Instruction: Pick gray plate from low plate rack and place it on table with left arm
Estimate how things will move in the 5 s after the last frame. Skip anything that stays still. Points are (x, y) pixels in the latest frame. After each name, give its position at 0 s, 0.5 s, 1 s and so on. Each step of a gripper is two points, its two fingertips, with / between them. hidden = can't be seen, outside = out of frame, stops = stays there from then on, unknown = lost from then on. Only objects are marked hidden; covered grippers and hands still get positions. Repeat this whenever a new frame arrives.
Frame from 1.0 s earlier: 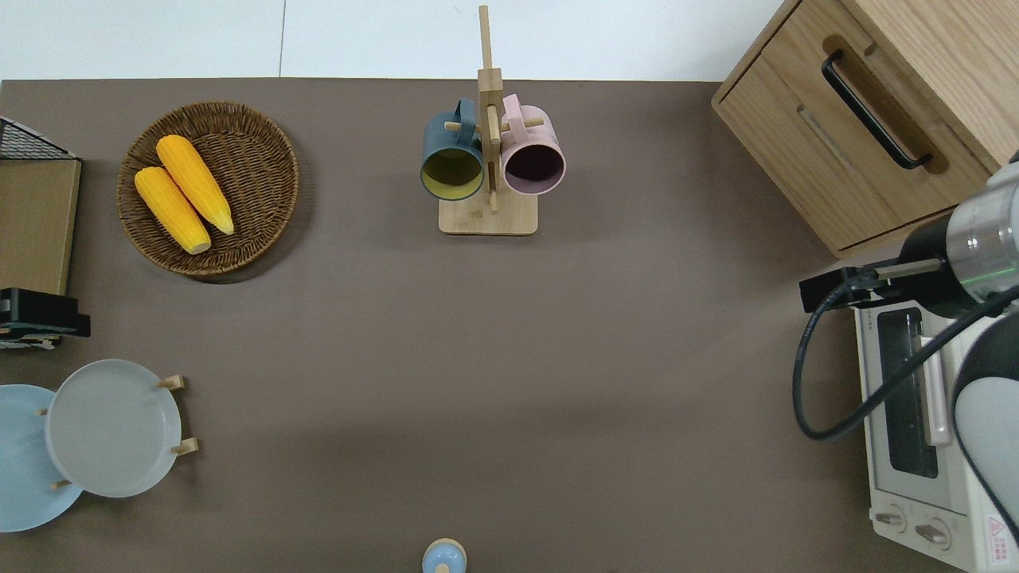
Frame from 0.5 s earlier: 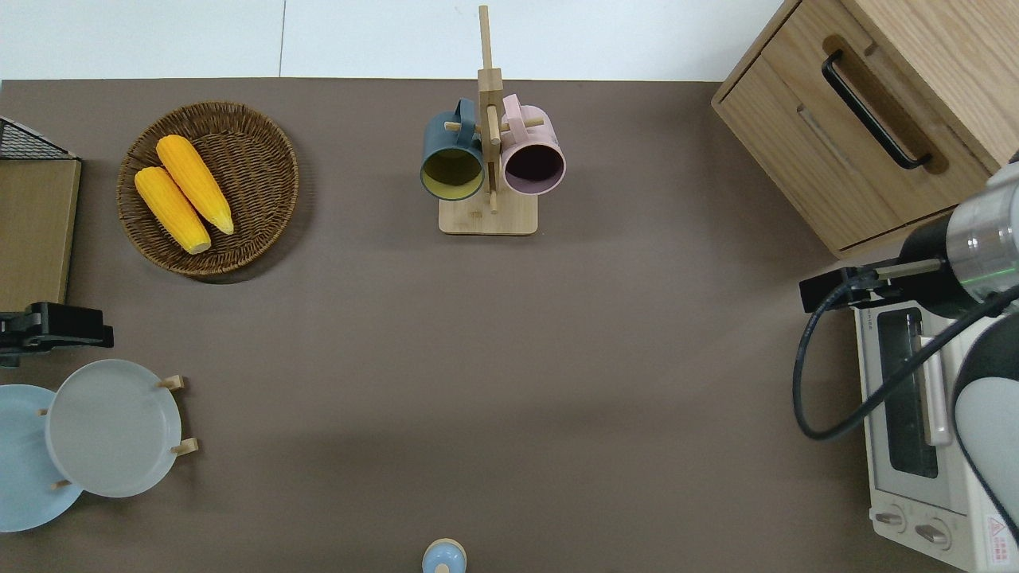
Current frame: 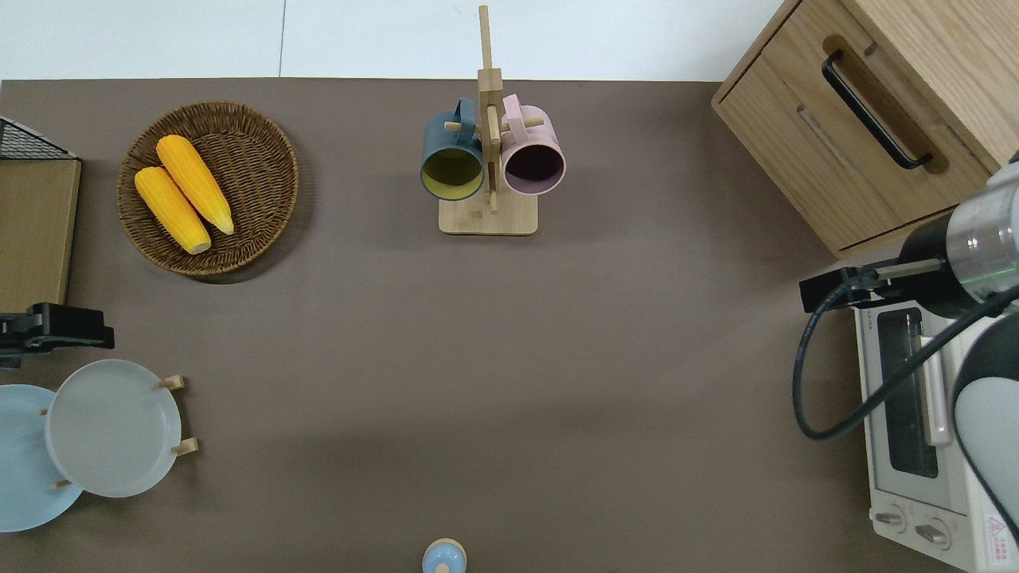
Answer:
gray plate: (113, 428) (113, 428) (113, 428) (112, 428) (112, 428) (111, 428) (107, 425) (92, 416) (101, 412) (167, 395) (216, 375)
left gripper: (113, 331)/(113, 344) (107, 376)/(101, 392) (105, 398)/(94, 415) (89, 404)/(77, 422) (73, 411)/(60, 428) (57, 417)/(45, 435) (53, 417)/(42, 433) (35, 404)/(24, 423) (42, 390)/(35, 405) (94, 386)/(91, 401) (140, 379)/(138, 393)

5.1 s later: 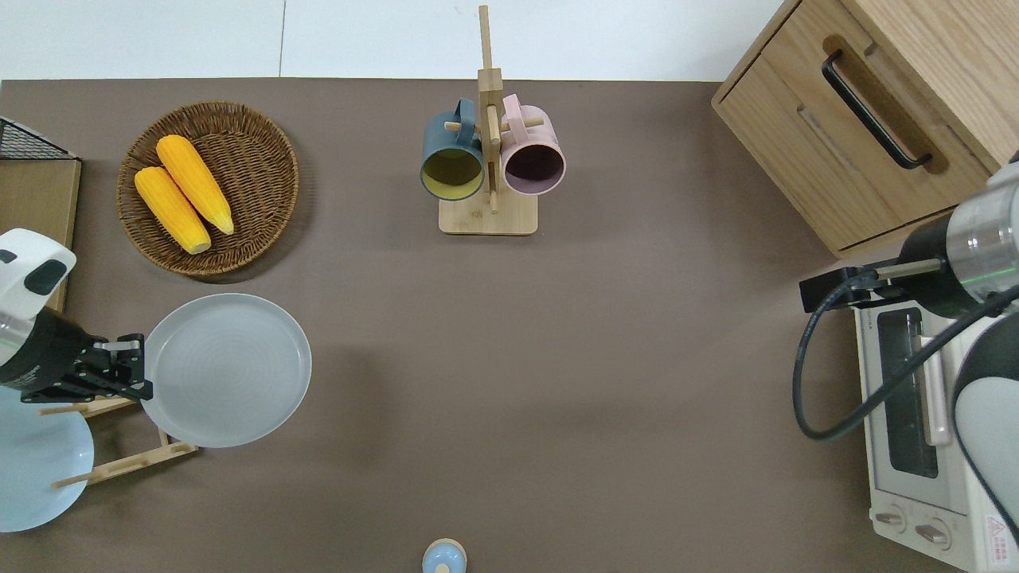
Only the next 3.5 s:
gray plate: (226, 369) (278, 368) (326, 383) stops
left gripper: (151, 377)/(150, 390) (217, 371)/(214, 387) (273, 382)/(270, 396) (281, 375)/(277, 390) (282, 364)/(277, 381) (241, 327)/(235, 344) (197, 309)/(193, 325) (189, 309)/(186, 326)

